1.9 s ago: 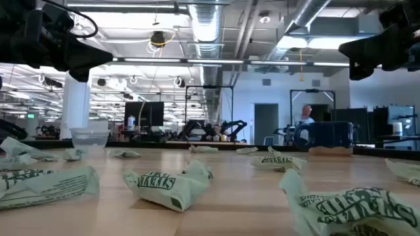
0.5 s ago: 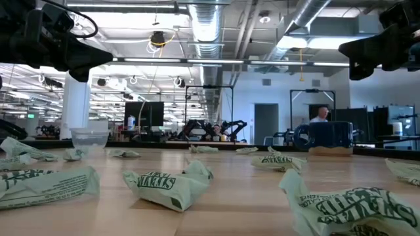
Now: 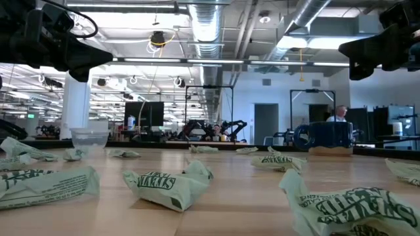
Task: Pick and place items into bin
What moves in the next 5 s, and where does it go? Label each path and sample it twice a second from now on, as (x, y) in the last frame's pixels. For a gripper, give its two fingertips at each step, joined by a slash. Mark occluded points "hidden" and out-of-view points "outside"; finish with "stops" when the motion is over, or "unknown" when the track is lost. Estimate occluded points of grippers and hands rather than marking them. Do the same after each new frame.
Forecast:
clear plastic container: (90, 140) (90, 140) (90, 140) (90, 140) (90, 140) (90, 140) (90, 140) (90, 140) (90, 140) (99, 140) (116, 140)
robot's left gripper: (112, 60)/(112, 59) (112, 60)/(111, 59) (112, 60)/(111, 59) (112, 56)/(112, 56) outside (106, 19)/(106, 19) (118, 50)/(119, 50) (110, 107)/(110, 107) (97, 131)/(97, 131) (101, 138)/(101, 138) (125, 139)/(125, 139)
robot's right gripper: (340, 49)/(340, 49) (340, 49)/(340, 49) (340, 49)/(340, 49) (340, 49)/(340, 49) (339, 46)/(339, 46) (339, 33)/(339, 33) (326, 42)/(326, 42) (326, 54)/(326, 54) (326, 58)/(326, 58) stops

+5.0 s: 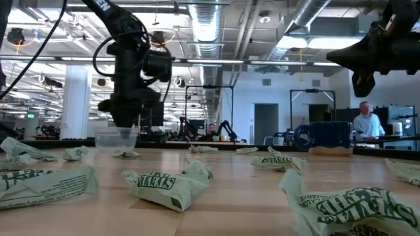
clear plastic container: (116, 140) (144, 141) (171, 142) (187, 143) (196, 143) stops
robot's left gripper: (125, 139)/(125, 139) (150, 147)/(150, 147) (193, 150)/(193, 150) (208, 150)/(208, 150) (196, 118)/(196, 118) (165, 53)/(165, 53) (138, 61)/(138, 61) (136, 67)/(136, 67) (135, 67)/(135, 67) (133, 65)/(133, 65) (132, 63)/(132, 63)
robot's right gripper: (326, 58)/(326, 58) (326, 58)/(326, 58) (326, 58)/(326, 58) (326, 58)/(326, 58) (326, 58)/(326, 58) (331, 41)/(331, 41) (334, 29)/(334, 29) (359, 56)/(359, 56) outside outside outside

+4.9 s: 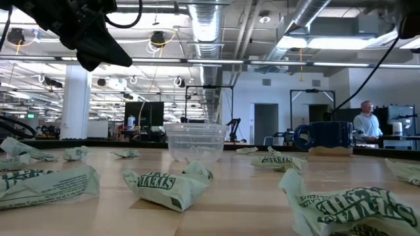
green stevia packet: hidden hidden hidden hidden (318, 52) (216, 72) (205, 122) (199, 153) stops
robot's left gripper: (131, 63)/(131, 63) (133, 63)/(133, 63) (133, 64)/(133, 64) (133, 64)/(133, 64) (133, 64)/(133, 64) (128, 71)/(128, 70) (129, 83)/(129, 83) (128, 91)/(128, 91) (123, 117)/(126, 111) (118, 146)/(122, 143) (122, 158)/(126, 160)
robot's right gripper: outside outside outside outside (284, 43)/(284, 43) (215, 80)/(215, 80) (207, 104)/(208, 104) (215, 78)/(219, 84) (276, 42)/(279, 45) (318, 26)/(321, 29) (325, 18)/(327, 22)

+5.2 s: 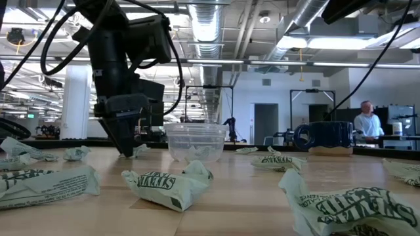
green stevia packet: (133, 151) (130, 148) (159, 97) (182, 98) (190, 101) (194, 141) (194, 152) stops
robot's left gripper: (124, 154)/(128, 157) (125, 156)/(126, 156) (151, 109)/(151, 109) (187, 96)/(187, 96) (191, 104)/(191, 103) (190, 106)/(190, 103) (166, 102)/(167, 100) (159, 77)/(159, 75) (158, 68)/(158, 66) stops
robot's right gripper: (325, 19)/(327, 22) (325, 19)/(327, 22) (325, 19)/(327, 22) (324, 19)/(326, 23) (324, 19)/(326, 23) (325, 19)/(327, 23) (389, 32)/(386, 41) outside outside outside outside

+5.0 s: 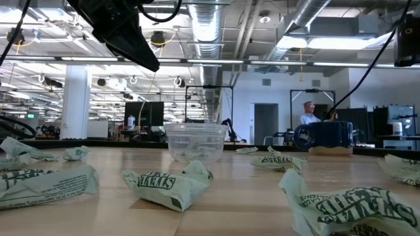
green stevia packet: (411, 165) (405, 157) (317, 92) (212, 88) (207, 101) (204, 121) (201, 141) (200, 146) stops
green stevia packet: (76, 153) (76, 153) (76, 153) (76, 153) (76, 153) (76, 153) (76, 153) (74, 154) (70, 154) (68, 155) (67, 155)
robot's left gripper: (158, 69)/(158, 66) (153, 73)/(154, 71) (130, 90)/(129, 89) (89, 106)/(87, 104) (84, 107)/(82, 106) (77, 126)/(75, 127) (88, 134)/(87, 133) (83, 153)/(84, 151) (83, 154)/(83, 151) (87, 148)/(85, 146) (87, 148)/(86, 146)
robot's right gripper: outside outside (327, 97)/(327, 97) (223, 92)/(223, 92) (216, 101)/(217, 101) (252, 92)/(254, 89) (311, 51)/(313, 51) (359, 59)/(359, 60) stops

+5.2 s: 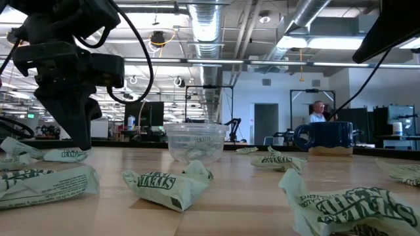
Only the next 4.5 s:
green stevia packet: (67, 155) (67, 155) (67, 155) (74, 155) (122, 132) (169, 110) (198, 103) (200, 120) (201, 137) (202, 147)
robot's left gripper: (87, 149)/(84, 145) (86, 149)/(81, 144) (77, 166)/(71, 165) (86, 161)/(83, 161) (113, 140)/(113, 140) (192, 75)/(192, 75) (200, 108)/(200, 108) (199, 110)/(199, 108) (160, 103)/(159, 100) (136, 83)/(135, 82)
robot's right gripper: (356, 60)/(356, 62) (356, 60)/(356, 62) (355, 60)/(356, 61) (355, 62)/(356, 63) (355, 71)/(355, 73) (337, 70)/(339, 72) (322, 81)/(325, 82) (319, 77)/(321, 79) (392, 60)/(385, 68) outside

